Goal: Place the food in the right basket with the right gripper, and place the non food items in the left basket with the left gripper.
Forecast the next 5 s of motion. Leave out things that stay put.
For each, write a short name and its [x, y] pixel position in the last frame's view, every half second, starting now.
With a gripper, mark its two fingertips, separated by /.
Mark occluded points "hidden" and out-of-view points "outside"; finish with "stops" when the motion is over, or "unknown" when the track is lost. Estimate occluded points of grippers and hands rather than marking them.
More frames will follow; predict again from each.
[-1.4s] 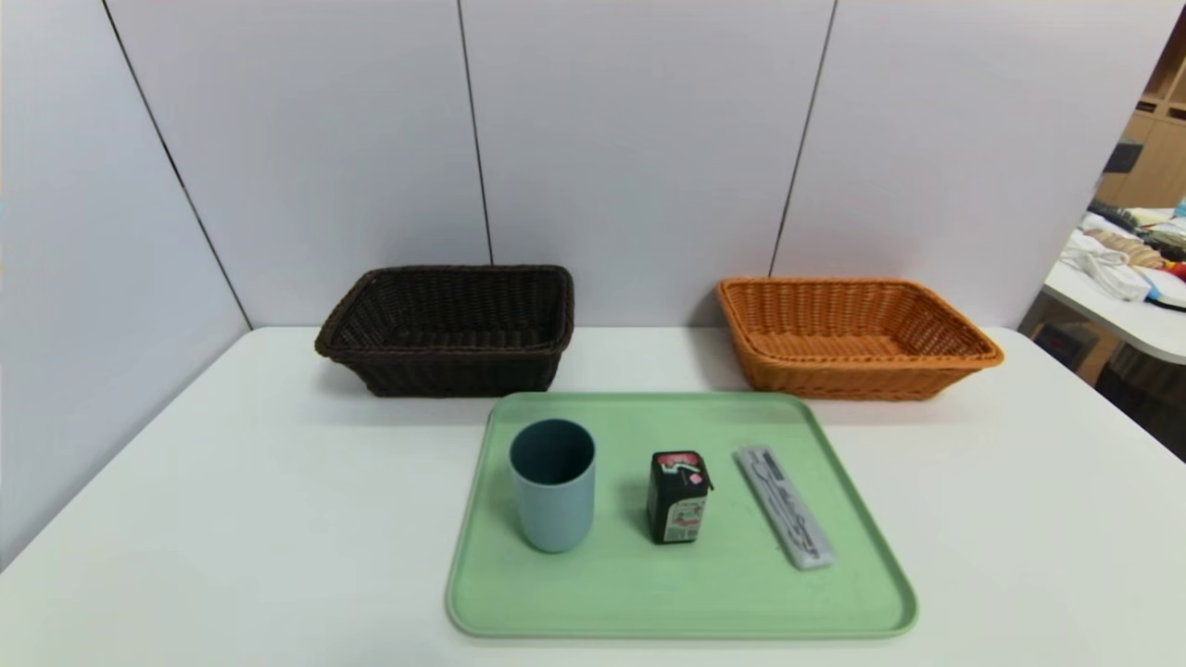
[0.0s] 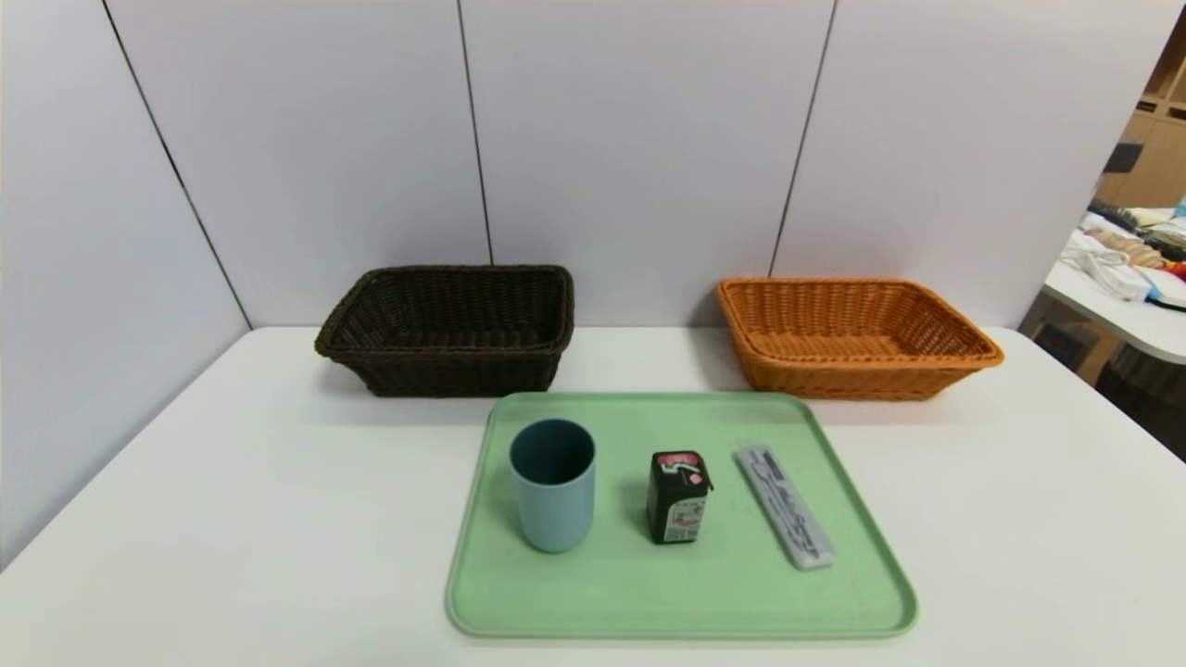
robot's left gripper: outside outside outside/[107, 624] outside/[135, 579] [91, 527]/[200, 554] [223, 469]/[302, 510] [377, 440]/[437, 518] [455, 474]/[497, 578] [491, 468]/[534, 554] [517, 440]/[560, 514] [543, 434]/[586, 509]
robot's right gripper: outside outside outside [1156, 514]/outside [1111, 522]/outside [997, 480]/[1079, 451] [913, 471]/[981, 437] [879, 468]/[944, 431] stops

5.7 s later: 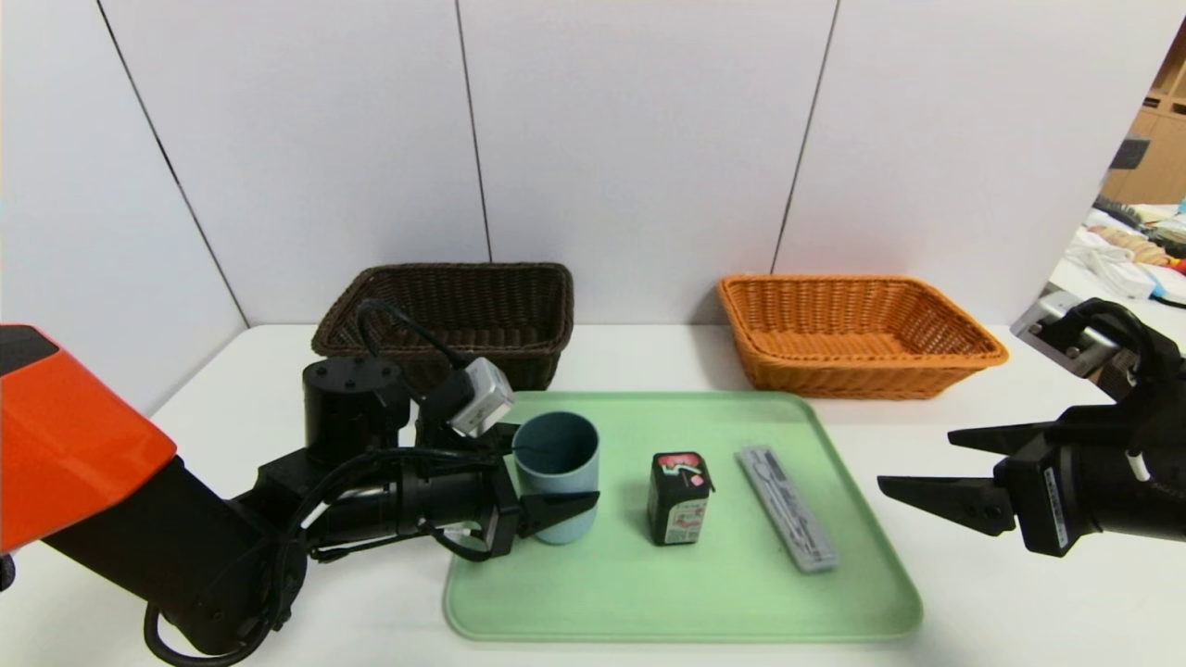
blue plastic cup: [556, 478] [552, 464] [499, 351] [462, 277] [445, 263] [445, 284] [448, 293] [451, 296] [454, 305] stops
robot's left gripper: [565, 440]/[595, 491] [562, 427]/[592, 476] [504, 319]/[538, 354] [458, 237]/[493, 259] [439, 244]/[475, 258] [441, 274]/[476, 284] [441, 272]/[476, 281] [446, 282]/[481, 292] [451, 288]/[484, 297] [446, 289]/[490, 302] [430, 258]/[482, 274]
robot's right gripper: [884, 469]/[949, 425] [886, 467]/[952, 424] [887, 466]/[952, 424] [887, 473]/[952, 430] [891, 480]/[957, 438] [893, 487]/[959, 445] [892, 486]/[959, 445] [896, 483]/[964, 444] stops

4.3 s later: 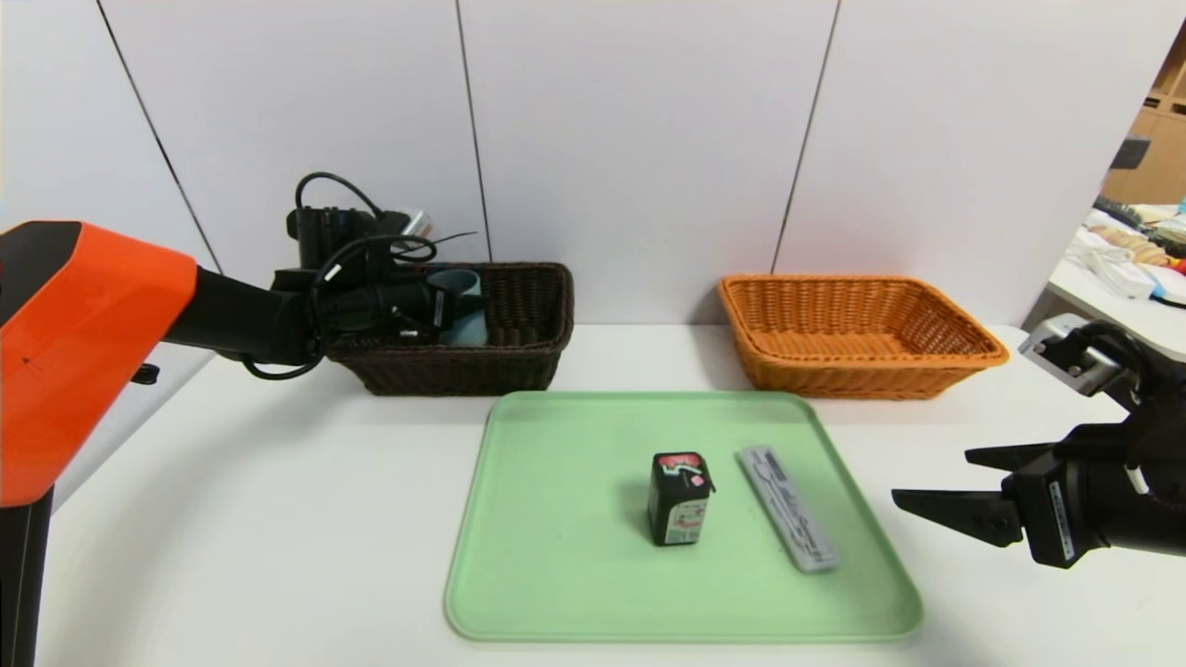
robot's left gripper: [448, 288]/[488, 299] [441, 277]/[489, 291] [412, 234]/[470, 251] [380, 210]/[447, 232] [385, 279]/[454, 315] [434, 387]/[499, 464] [456, 416]/[518, 509] stops
robot's right gripper: [898, 481]/[966, 443] [900, 479]/[968, 441] [909, 474]/[978, 436] [927, 480]/[998, 441] [932, 478]/[1004, 441] [934, 484]/[1006, 446] [875, 424]/[941, 386] [777, 397]/[841, 359] [708, 419]/[780, 380] [648, 439]/[732, 407] [629, 465]/[719, 435]

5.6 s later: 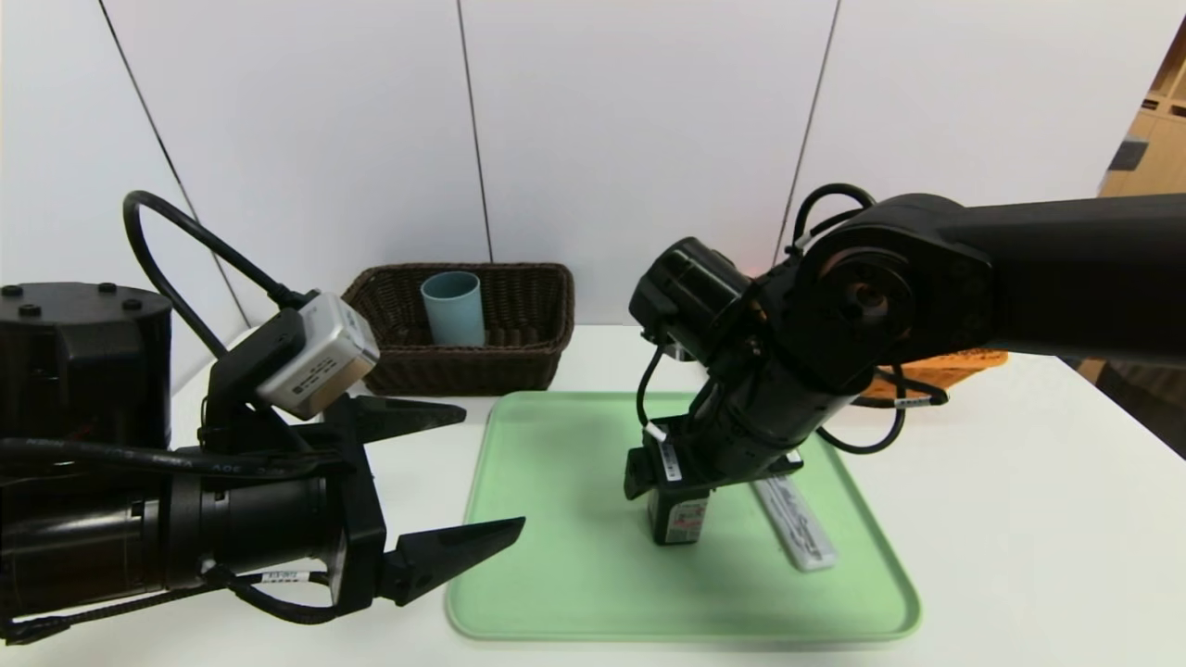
small black drink carton: [680, 497] [680, 497] [680, 497] [682, 480] [740, 362] [816, 277] [843, 272] [845, 297] [847, 322] stops
robot's right gripper: [629, 481]/[725, 463] [631, 490]/[728, 473] [637, 497]/[696, 484] [647, 486]/[690, 477] [713, 354]/[756, 354] [805, 251]/[845, 255] [842, 269]/[878, 272] [838, 311]/[871, 314] [826, 319]/[875, 323] [828, 307]/[896, 313] [876, 256]/[965, 269]

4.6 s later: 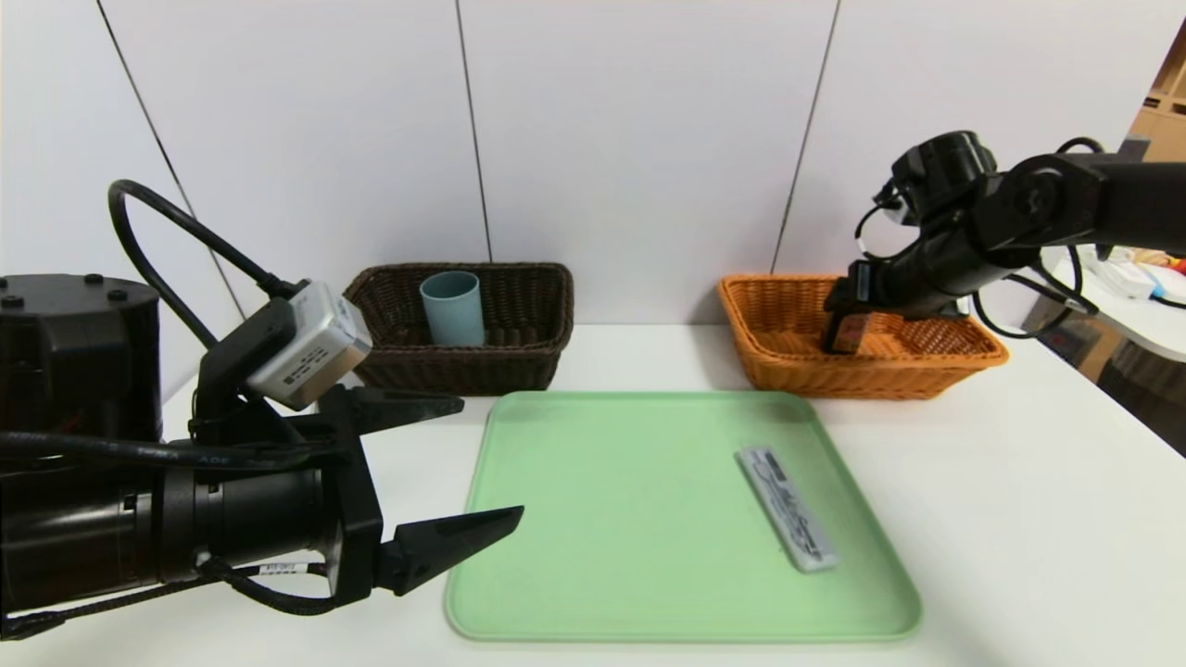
robot's left gripper: [456, 409]/[517, 505] [455, 403]/[517, 501] [470, 394]/[534, 492] [561, 407]/[642, 502] [660, 421]/[756, 498] [705, 441]/[805, 508] [720, 455]/[823, 511] [729, 455]/[834, 496] [731, 472]/[833, 507] [733, 483]/[834, 517] [732, 485]/[831, 518]
robot's right gripper: [833, 299]/[904, 307] [891, 246]/[983, 260] [951, 258]/[1061, 277] [996, 300]/[1115, 325] [1012, 336]/[1135, 364] [1013, 358]/[1136, 387] [1011, 376]/[1135, 405] [1015, 381]/[1140, 410] [1014, 394]/[1139, 422] [1013, 406]/[1139, 434] [1012, 411]/[1138, 438]

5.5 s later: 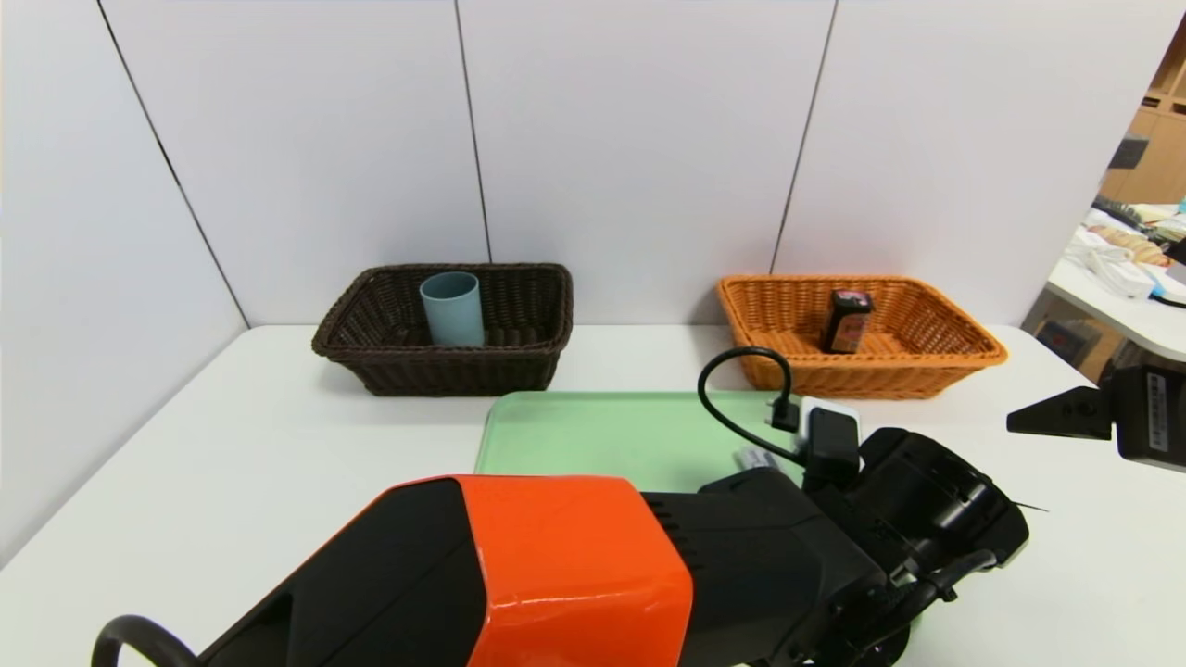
flat translucent compass case: [786, 508] hidden hidden hidden hidden hidden hidden hidden hidden [518, 269] [482, 259]
robot's left gripper: [728, 485]/[827, 516] [720, 469]/[820, 497] [718, 472]/[818, 496] [718, 481]/[816, 507] [717, 483]/[815, 508] [735, 489]/[796, 504] [750, 493]/[780, 501] [724, 432]/[755, 438] [607, 310]/[636, 313] [511, 262]/[537, 269] [467, 248]/[485, 261]
robot's right gripper: [1011, 411]/[1136, 438] [1016, 409]/[1142, 435] [1011, 414]/[1136, 439] [1008, 420]/[1133, 444] [1008, 423]/[1133, 448] [1008, 422]/[1134, 447] [1012, 421]/[1138, 445] [1019, 419]/[1145, 444] [1030, 417]/[1156, 443] [1043, 432]/[1171, 458] [1050, 442]/[1179, 468]

